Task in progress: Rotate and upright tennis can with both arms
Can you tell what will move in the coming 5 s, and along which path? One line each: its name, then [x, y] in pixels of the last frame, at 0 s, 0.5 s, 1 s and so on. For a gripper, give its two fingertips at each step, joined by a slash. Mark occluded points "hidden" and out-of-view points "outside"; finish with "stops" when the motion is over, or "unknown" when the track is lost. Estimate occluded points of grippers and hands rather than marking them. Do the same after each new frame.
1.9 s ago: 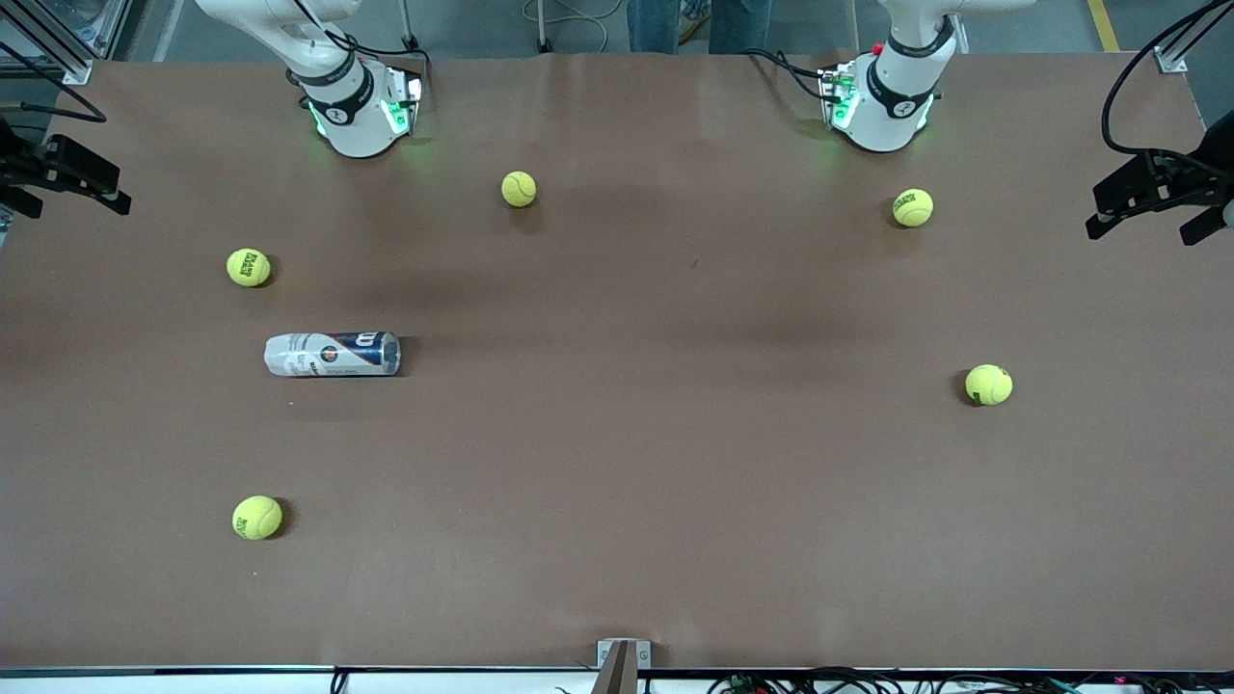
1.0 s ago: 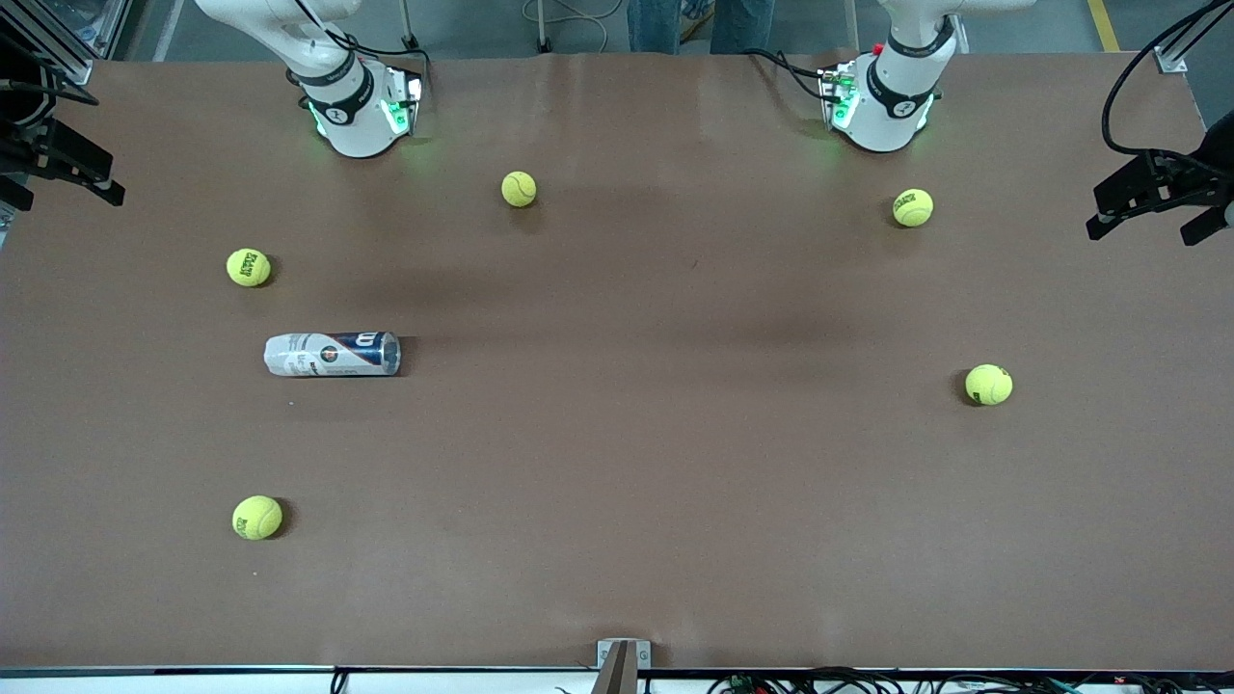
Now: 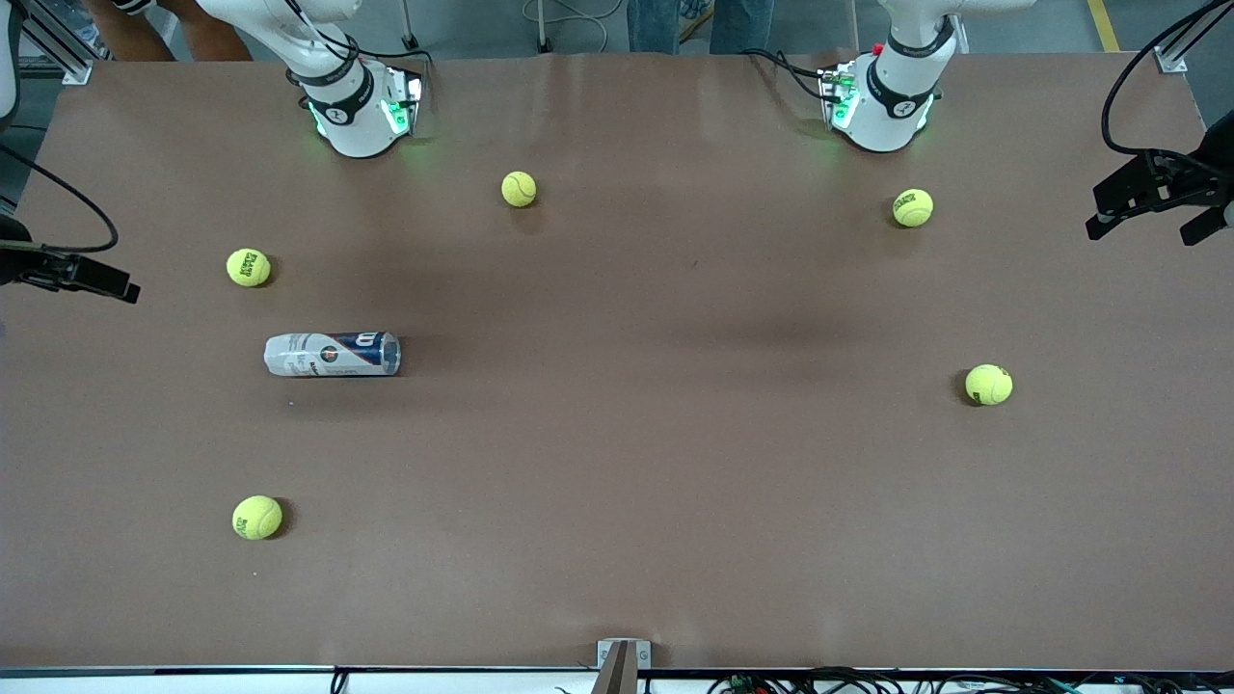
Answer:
white and blue tennis ball can: [332, 355] [332, 355] [332, 355] [332, 355] [332, 355] [332, 355] [332, 355] [332, 355] [342, 355] [361, 356] [421, 352]
robot's right gripper: [62, 284]/[134, 294] [112, 270]/[146, 327] [187, 321]/[192, 383] [249, 340]/[245, 395] [298, 341]/[290, 391] [306, 333]/[299, 383] [326, 330]/[321, 379] [328, 329]/[323, 377] [336, 332]/[333, 371] [348, 339]/[346, 371] [413, 343]/[413, 375]

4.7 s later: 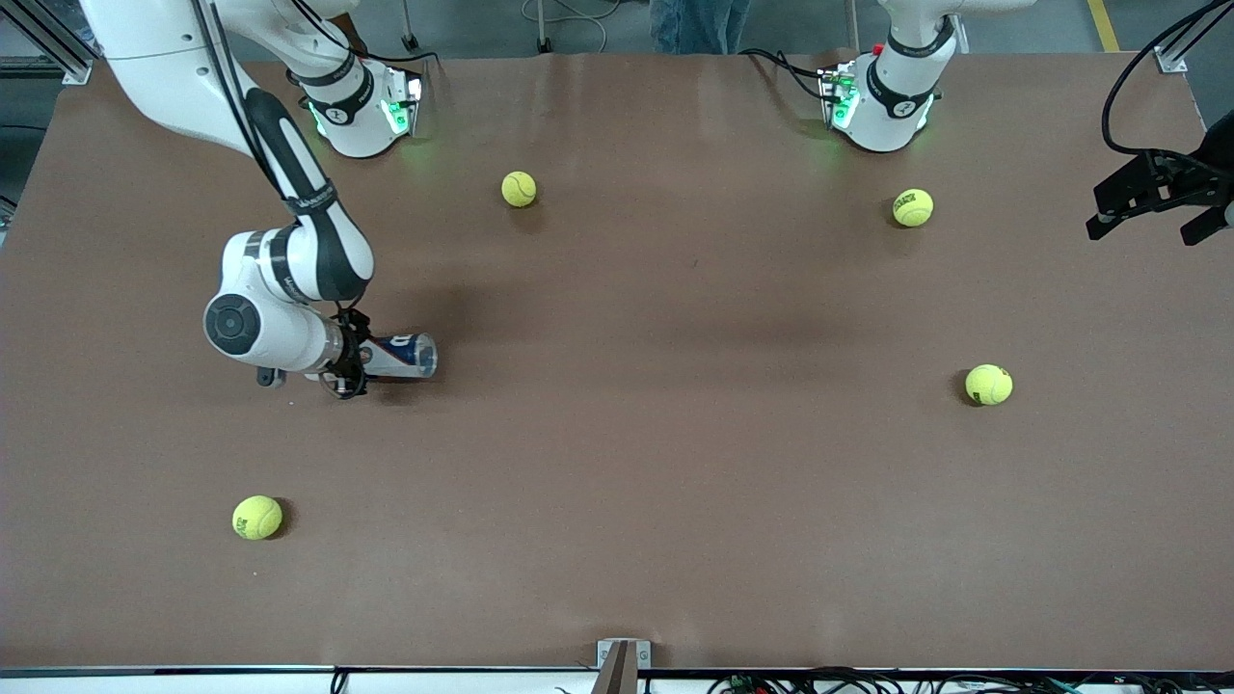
white and blue tennis ball can: [370, 357] [463, 349] [555, 342] [605, 354] [630, 370] [641, 386] [648, 385] [648, 384] stops
robot's right gripper: [372, 342]/[371, 375] [455, 342]/[457, 375] [547, 331]/[556, 362] [599, 345]/[606, 376] [632, 363]/[635, 394] [638, 375]/[640, 406] [644, 374]/[647, 407] [642, 368]/[647, 414] [643, 368]/[647, 414] [641, 365]/[646, 412] [645, 356]/[650, 404]

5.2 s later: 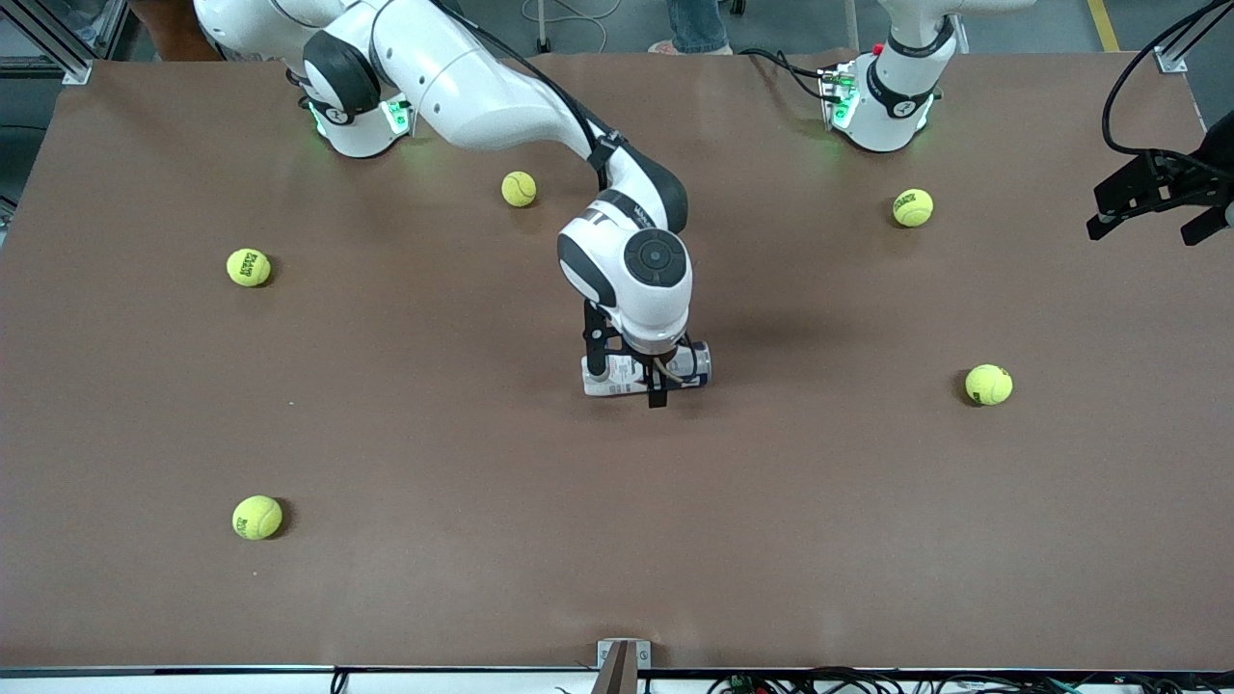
robot's left gripper: [1094, 233]/[1182, 238] [1094, 233]/[1182, 238] [1092, 236]/[1180, 240] [950, 277]/[1024, 284] [802, 319]/[860, 322] [743, 364]/[783, 360] [717, 368]/[738, 366] [701, 374]/[716, 374] [689, 372]/[698, 372] [690, 381]/[692, 381] [699, 388]/[700, 389]
robot's right gripper: [648, 348]/[653, 398] [617, 353]/[623, 407] [527, 369]/[556, 419] [384, 408]/[439, 438] [227, 410]/[294, 421] [131, 358]/[202, 363] [92, 339]/[165, 347] [93, 336]/[166, 342] [97, 330]/[168, 334] [97, 314]/[168, 318] [57, 300]/[134, 298]

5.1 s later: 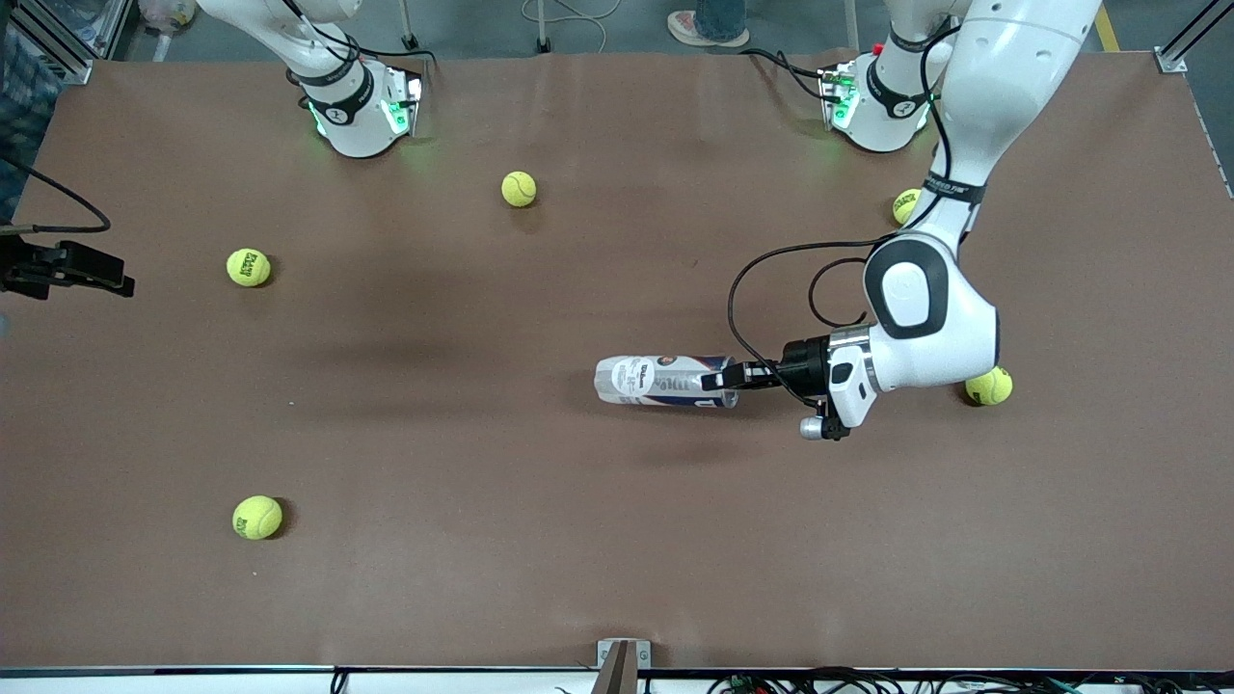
white and blue tennis ball can: [665, 382] [681, 351] [663, 338] [638, 321] [627, 310] stops
robot's left gripper: [702, 385]/[703, 385] [700, 353]/[702, 353] [665, 336]/[668, 335] [623, 320]/[626, 319] [609, 308]/[612, 307] [603, 304]/[611, 303] [581, 306]/[625, 298] [584, 301]/[642, 290] [730, 367]/[801, 351] [918, 376]/[996, 363] [1048, 303]/[1132, 300]
robot's right gripper: [49, 291]/[128, 289] [44, 255]/[123, 252] [33, 228]/[116, 225] [37, 226]/[120, 222] [39, 221]/[121, 217] [38, 221]/[119, 217] [38, 222]/[119, 217] [38, 222]/[119, 217] [35, 221]/[117, 216] stops

